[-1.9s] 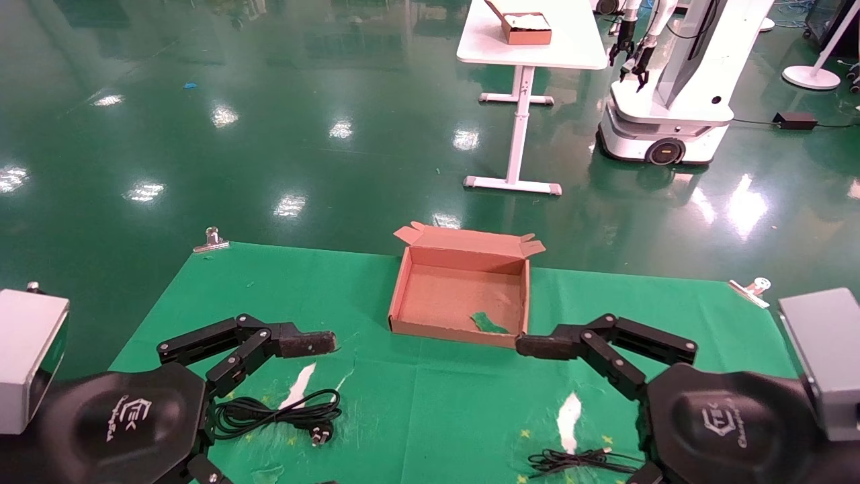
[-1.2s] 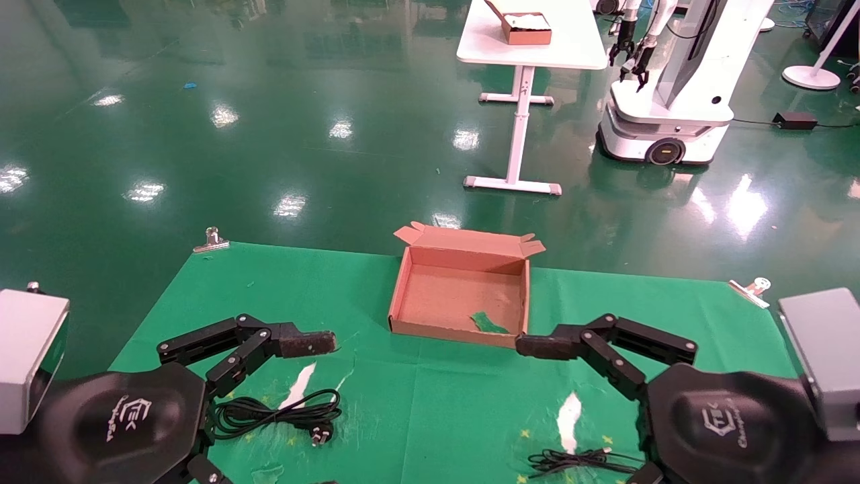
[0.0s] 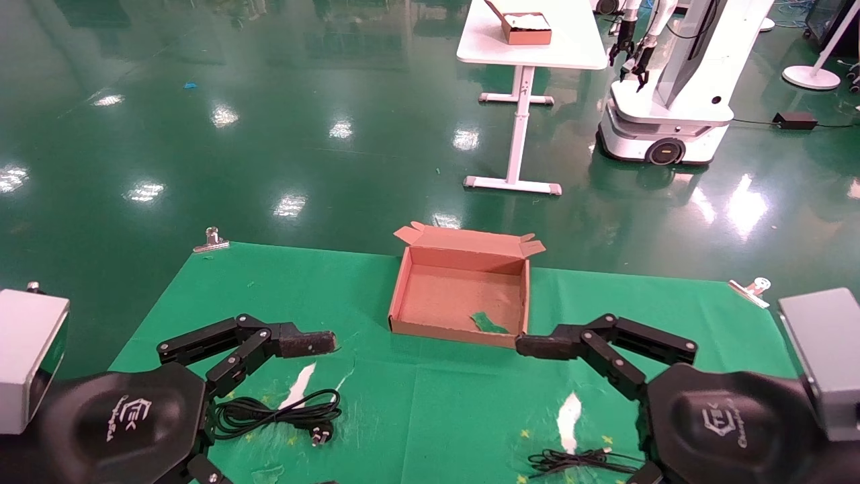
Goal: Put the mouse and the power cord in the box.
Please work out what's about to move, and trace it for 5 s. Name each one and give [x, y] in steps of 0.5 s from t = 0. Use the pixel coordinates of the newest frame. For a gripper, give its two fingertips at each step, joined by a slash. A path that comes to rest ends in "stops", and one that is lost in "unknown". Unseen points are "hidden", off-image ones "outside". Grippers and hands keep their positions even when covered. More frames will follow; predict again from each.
robot's left gripper: [325, 479]/[324, 360] [325, 479]/[324, 360] [325, 479]/[324, 360] [325, 479]/[324, 360] outside/[348, 414] [321, 467]/[318, 404] [280, 444]/[278, 389] [273, 426]/[268, 375] stops
robot's right gripper: [525, 463]/[531, 347] [525, 463]/[531, 347] [525, 463]/[531, 347] [525, 463]/[531, 347] [540, 464]/[549, 370] [577, 473]/[586, 400] [573, 470]/[583, 399] [572, 471]/[583, 401] outside/[594, 433] [571, 471]/[571, 413] [575, 465]/[570, 410]

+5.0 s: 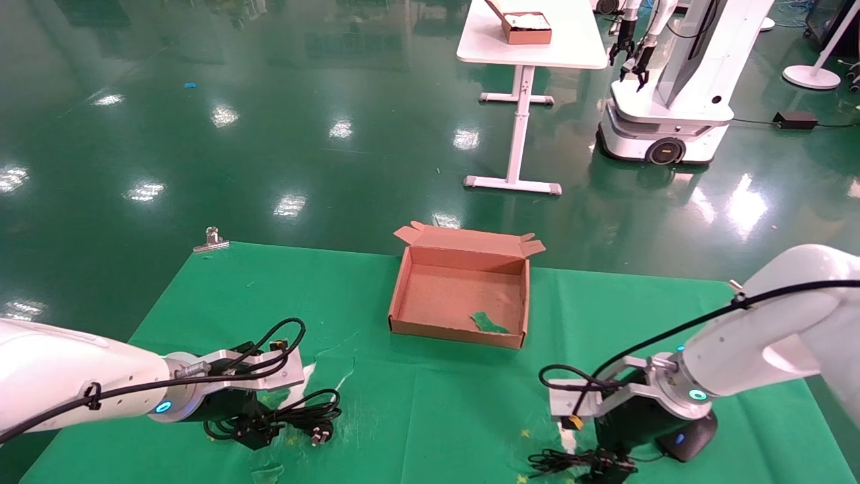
black coiled power cord: [274, 415] [274, 415] [275, 411] [279, 399] [279, 398] [279, 398] [360, 277] [473, 281] [478, 280] [464, 316] [464, 316]
black wired mouse: [685, 434] [685, 434] [685, 434] [685, 434] [685, 434] [685, 434] [691, 394] [649, 298] [654, 342] [641, 331] [546, 314]
robot's left gripper: [275, 424]/[270, 373] [275, 422]/[271, 374] [277, 416]/[273, 381] [277, 405]/[276, 392] [277, 401]/[276, 396] [283, 382]/[283, 377] [372, 293]/[371, 288] [458, 281]/[458, 277] [472, 285]/[470, 279] [400, 235]/[393, 221] [310, 223]/[286, 196]
robot's right gripper: [575, 465]/[570, 410] [576, 463]/[571, 410] [573, 459]/[569, 419] [569, 449]/[567, 431] [567, 442]/[567, 437] [571, 424]/[570, 420] [607, 320]/[607, 316] [650, 249]/[651, 244] [645, 248]/[645, 244] [602, 246]/[603, 241] [494, 246]/[494, 242]

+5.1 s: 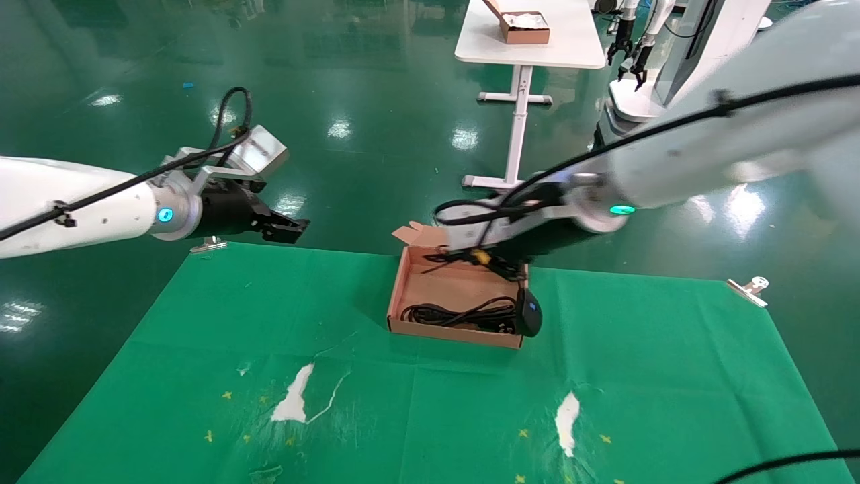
black wired mouse: [527, 311] [453, 199] [486, 274] [485, 282] [485, 287] stops
robot's left gripper: [310, 225]/[283, 195] [311, 228]/[279, 192] [310, 228]/[277, 191] [311, 228]/[278, 191] [311, 228]/[278, 191] [311, 228]/[278, 191] [323, 253]/[291, 218] [360, 318]/[330, 283] [383, 359]/[357, 316] [373, 401]/[356, 332] outside/[321, 362]
robot's right gripper: [475, 242]/[475, 238] [435, 236]/[435, 232] [458, 289]/[457, 285] [456, 290]/[454, 278] [447, 321]/[445, 289] [430, 362]/[440, 310] [436, 376]/[455, 314] [476, 403]/[494, 321] [523, 461]/[530, 346] stops

